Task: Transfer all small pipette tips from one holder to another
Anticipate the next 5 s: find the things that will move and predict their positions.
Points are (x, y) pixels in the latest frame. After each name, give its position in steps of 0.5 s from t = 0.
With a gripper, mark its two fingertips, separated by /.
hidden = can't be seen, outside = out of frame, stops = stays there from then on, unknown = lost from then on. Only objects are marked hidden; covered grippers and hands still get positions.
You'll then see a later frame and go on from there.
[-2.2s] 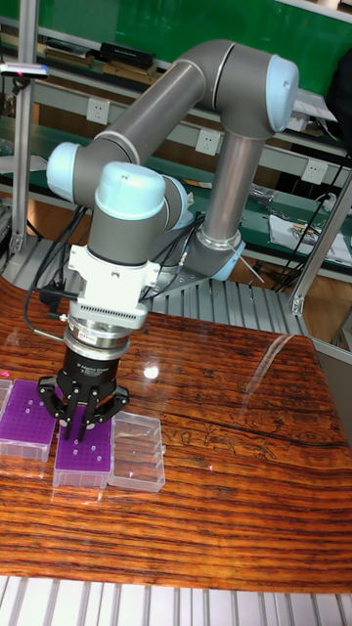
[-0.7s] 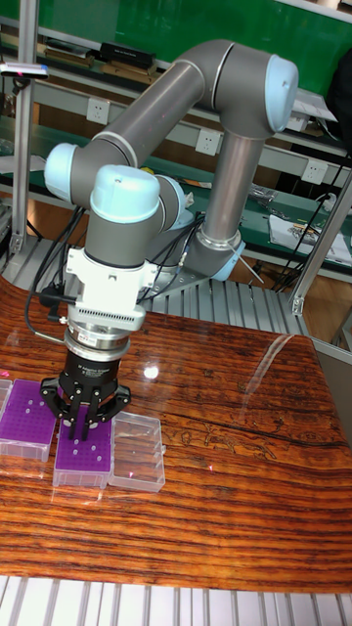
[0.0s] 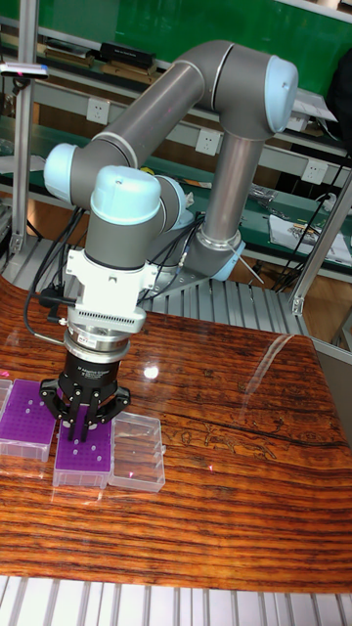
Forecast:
small clear pipette tip: (76, 445) (76, 445) (76, 445) (76, 445) (75, 446) (75, 446) (75, 442) (74, 436) (74, 430) (70, 424) (63, 415)
black two-finger gripper: (70, 440)/(84, 441) (70, 441)/(83, 443) (70, 443)/(83, 444) (70, 443)/(82, 445) (71, 444)/(80, 445) (72, 444)/(79, 445) (72, 439)/(78, 440) (72, 433)/(78, 434) (72, 427)/(78, 429) (68, 421)/(74, 422) (61, 412)/(67, 414)

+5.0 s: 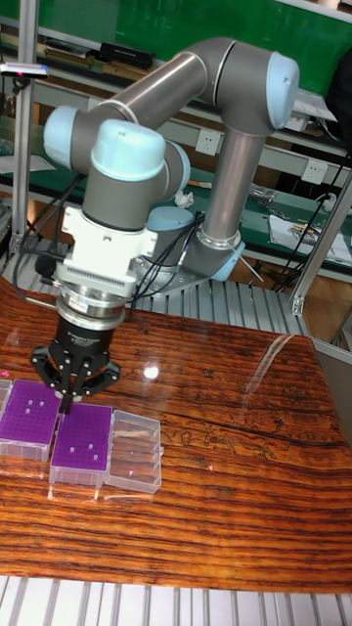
small clear pipette tip: (63, 415) (45, 406) (41, 404) (41, 405) (40, 406) (40, 408) (40, 410) (41, 413) stops
black two-finger gripper: (61, 412)/(67, 414) (43, 403)/(49, 404) (38, 401)/(45, 402) (38, 402)/(44, 403) (37, 403)/(43, 404) (37, 405)/(43, 406) (37, 408)/(43, 409) (38, 410)/(44, 411) (39, 410)/(46, 411) (39, 408)/(46, 409) (39, 405)/(46, 406)

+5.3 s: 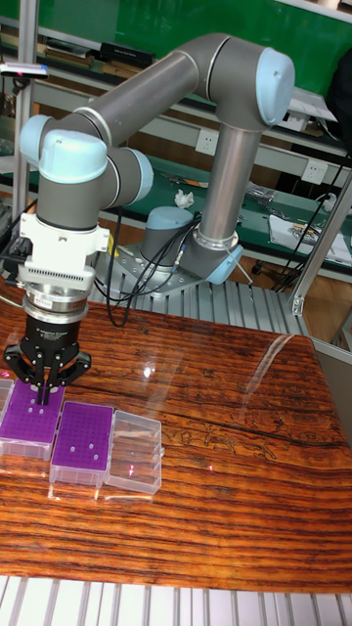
black two-finger gripper: (39, 404)/(46, 405) (43, 405)/(52, 406) (49, 407)/(59, 408) (60, 417)/(72, 418) (70, 429)/(83, 430) (79, 440)/(92, 441) (83, 445)/(96, 447) (86, 448)/(99, 450) stops

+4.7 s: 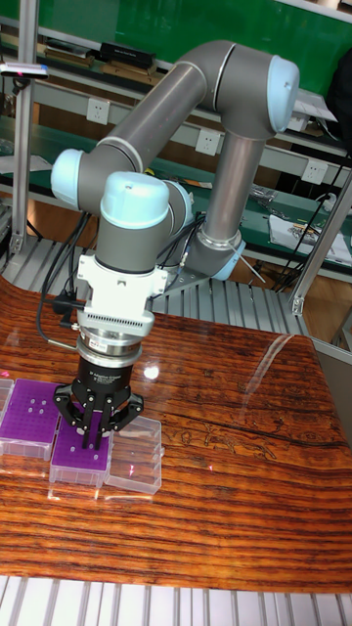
small clear pipette tip: (91, 449) (91, 449) (91, 449) (91, 449) (91, 449) (90, 450) (89, 451) (88, 449) (88, 443) (86, 435) (75, 426)
black two-finger gripper: (84, 448)/(97, 449) (84, 448)/(97, 449) (86, 448)/(95, 449) (87, 449)/(95, 449) (87, 449)/(94, 449) (86, 450)/(93, 450) (85, 449)/(93, 450) (84, 447)/(92, 448) (85, 440)/(92, 441) (83, 431)/(90, 433) (71, 423)/(79, 425)

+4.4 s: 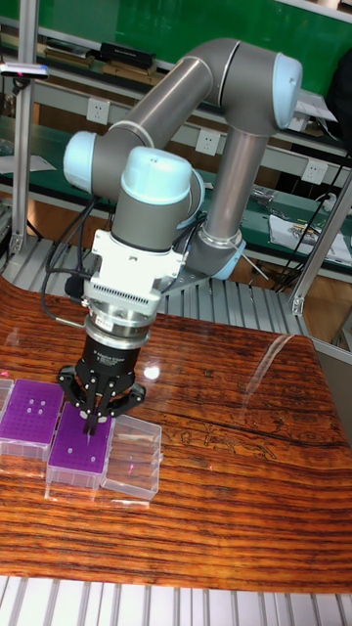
small clear pipette tip: (89, 436) (77, 428) (66, 419) (50, 413) (34, 408) (26, 406) (25, 406) (26, 406) stops
black two-finger gripper: (85, 433)/(92, 435) (74, 425)/(81, 426) (62, 416)/(69, 418) (47, 410)/(54, 412) (30, 405)/(37, 407) (23, 403)/(30, 405) (22, 403)/(29, 405) (23, 403)/(30, 405) (23, 403)/(30, 404) stops

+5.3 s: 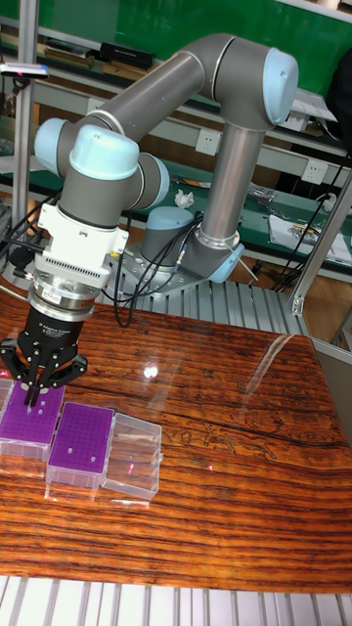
small clear pipette tip: (40, 414) (40, 414) (40, 414) (40, 414) (40, 414) (40, 414) (40, 414) (40, 413) (41, 410) (43, 407) (46, 403)
purple pipette tip holder: (30, 419) (30, 419) (30, 419) (30, 419) (30, 419) (30, 419) (30, 419) (30, 417) (31, 414) (33, 411) (35, 407)
black two-finger gripper: (26, 404)/(34, 406) (25, 407)/(32, 409) (24, 408)/(32, 410) (25, 409)/(32, 411) (25, 410)/(32, 411) (25, 410)/(32, 412) (25, 411)/(32, 412) (25, 410)/(32, 411) (25, 407)/(33, 408) (27, 401)/(37, 403) (29, 396)/(41, 398)

